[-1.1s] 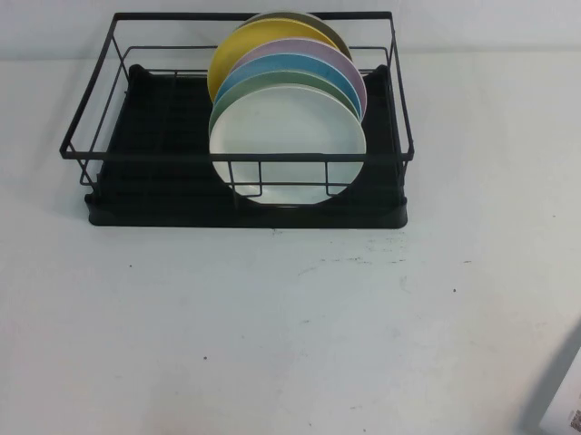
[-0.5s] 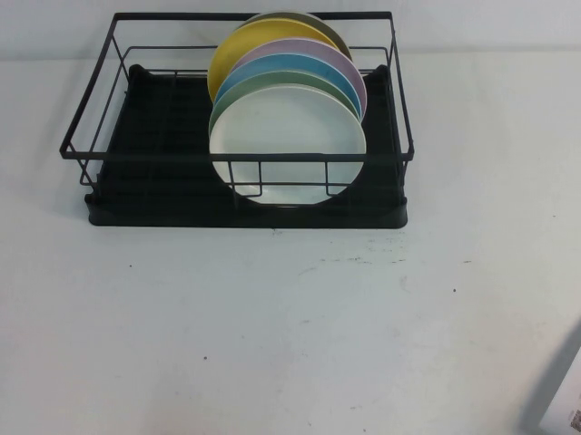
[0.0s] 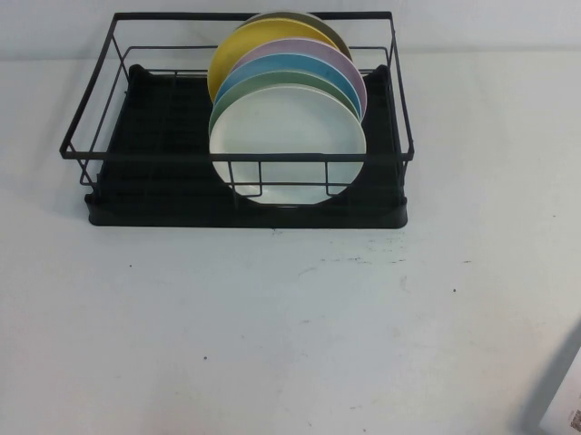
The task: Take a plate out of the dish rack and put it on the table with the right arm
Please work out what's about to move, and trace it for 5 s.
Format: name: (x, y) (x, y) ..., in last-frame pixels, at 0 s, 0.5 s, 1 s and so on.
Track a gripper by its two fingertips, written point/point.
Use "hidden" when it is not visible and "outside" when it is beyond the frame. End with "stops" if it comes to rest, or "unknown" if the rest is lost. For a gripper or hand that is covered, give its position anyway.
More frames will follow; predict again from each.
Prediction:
white plate: (288, 144) (288, 144) (288, 144) (288, 144) (288, 144) (288, 144) (287, 144) (285, 143) (269, 53) (278, 221) (294, 302)
black robot gripper: outside outside outside (534, 169)/(560, 198) (354, 155)/(378, 207) (333, 132)/(359, 181) (318, 114)/(344, 161) (327, 113)/(345, 161) (334, 17)/(350, 70) (348, 198)/(372, 220) (342, 261)/(357, 297)

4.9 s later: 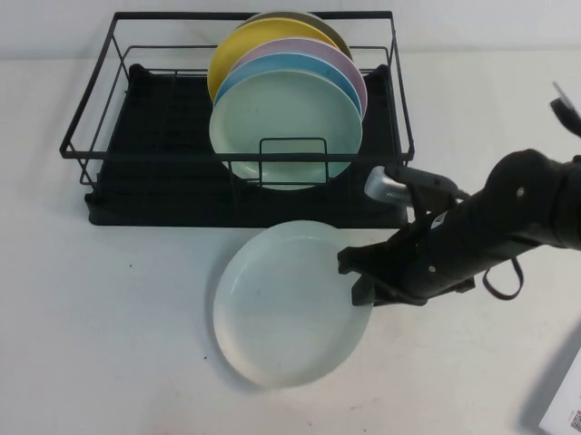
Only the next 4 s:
black robot gripper: (340, 261)/(355, 297) (347, 260)/(365, 294) (399, 265)/(424, 306) (452, 269)/(483, 318) (501, 316)/(539, 378) outside outside outside outside

